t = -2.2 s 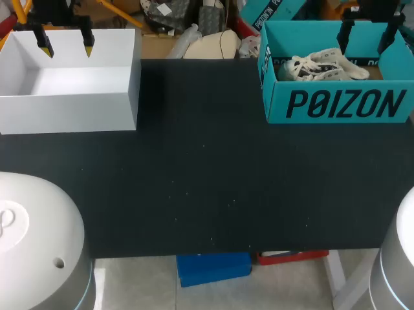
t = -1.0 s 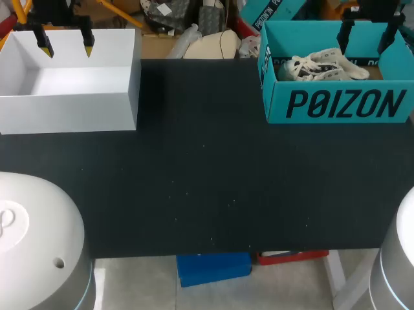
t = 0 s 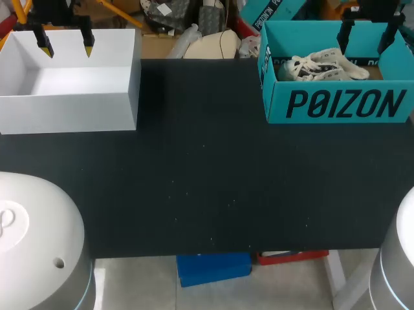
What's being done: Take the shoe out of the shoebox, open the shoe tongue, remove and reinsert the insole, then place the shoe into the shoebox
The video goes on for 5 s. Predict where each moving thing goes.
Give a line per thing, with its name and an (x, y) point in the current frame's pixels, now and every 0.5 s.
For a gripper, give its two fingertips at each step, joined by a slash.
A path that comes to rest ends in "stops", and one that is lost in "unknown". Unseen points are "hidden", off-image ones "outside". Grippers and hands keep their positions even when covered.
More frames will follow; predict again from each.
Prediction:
black and white canvas sneaker: (329, 83) (329, 83) (329, 83) (329, 83) (329, 83) (329, 83) (329, 83) (329, 83) (329, 83) (330, 82) (337, 74)
robot's right gripper: (344, 53)/(376, 53) (344, 55)/(374, 49) (353, 62)/(373, 47) (353, 56)/(358, 37) (341, 62)/(338, 54) (342, 73)/(338, 65) (337, 76)/(334, 71) (334, 80)/(332, 76) (333, 88)/(331, 84) (330, 88)/(330, 88) (339, 73)/(339, 72)

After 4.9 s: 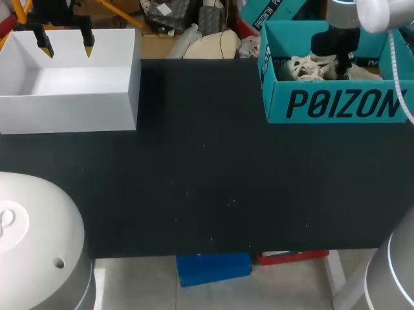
black and white canvas sneaker: (334, 78) (347, 59) (307, 60) (267, 61) (242, 83) (231, 83) (211, 111) (192, 140) (194, 153) (201, 163) (203, 167)
robot's right gripper: (337, 78)/(337, 78) (351, 47)/(351, 47) (333, 31)/(333, 31) (272, 48)/(272, 48) (247, 69)/(247, 69) (237, 69)/(237, 69) (198, 101)/(198, 101) (193, 131)/(193, 131) (196, 146)/(196, 146) (207, 155)/(207, 154) (206, 159)/(207, 146)

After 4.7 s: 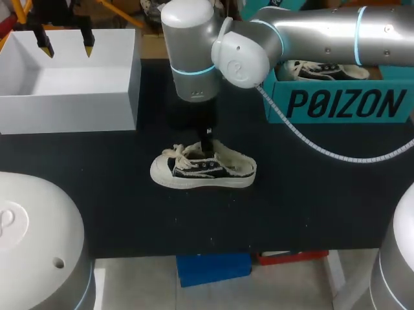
robot's right gripper: (207, 156)/(207, 153) (198, 156)/(199, 134) (198, 149)/(195, 120) (205, 149)/(201, 120) (207, 150)/(203, 120) (208, 151)/(205, 122) (219, 168)/(221, 139) (229, 180)/(238, 154) (239, 177)/(247, 150) (244, 176)/(249, 150) (242, 180)/(247, 155)

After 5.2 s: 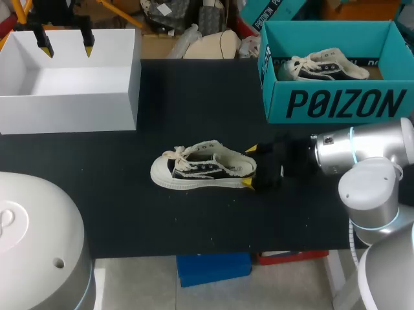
robot's left gripper: (53, 55)/(87, 55) (53, 55)/(87, 55) (56, 51)/(89, 52) (81, 55)/(117, 53) (95, 72)/(131, 70) (98, 70)/(135, 71) (135, 89)/(172, 94) (156, 124)/(193, 129) (163, 128)/(199, 133) (176, 134)/(211, 142) (188, 145)/(222, 155)
robot's right gripper: (241, 182)/(245, 157) (234, 185)/(238, 161) stops

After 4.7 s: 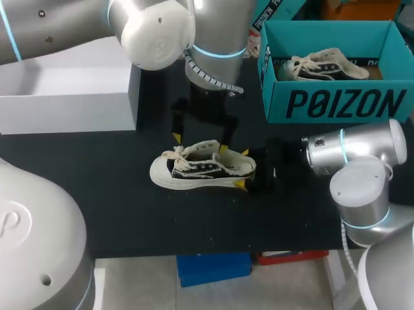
robot's left gripper: (182, 140)/(217, 149) (190, 147)/(223, 157) (196, 154)/(227, 165) (195, 155)/(225, 167) (193, 156)/(218, 167) (205, 160)/(208, 163) (208, 154)/(209, 155) (190, 151)/(191, 151) (170, 157)/(171, 157) (156, 162)/(158, 163) (132, 160)/(158, 164)

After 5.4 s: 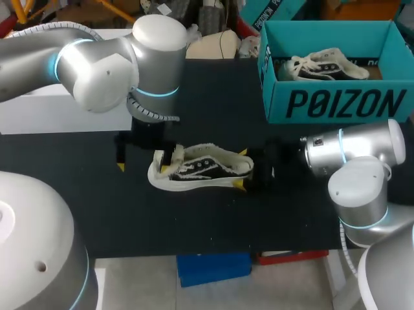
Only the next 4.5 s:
robot's left gripper: (124, 168)/(157, 170) (127, 126)/(159, 132) (156, 137)/(162, 140) (162, 143)/(162, 143) (168, 146)/(168, 146) (184, 141)/(184, 141) (194, 143)/(194, 143) (195, 144)/(195, 144) (202, 144)/(202, 144) (210, 153)/(210, 153)

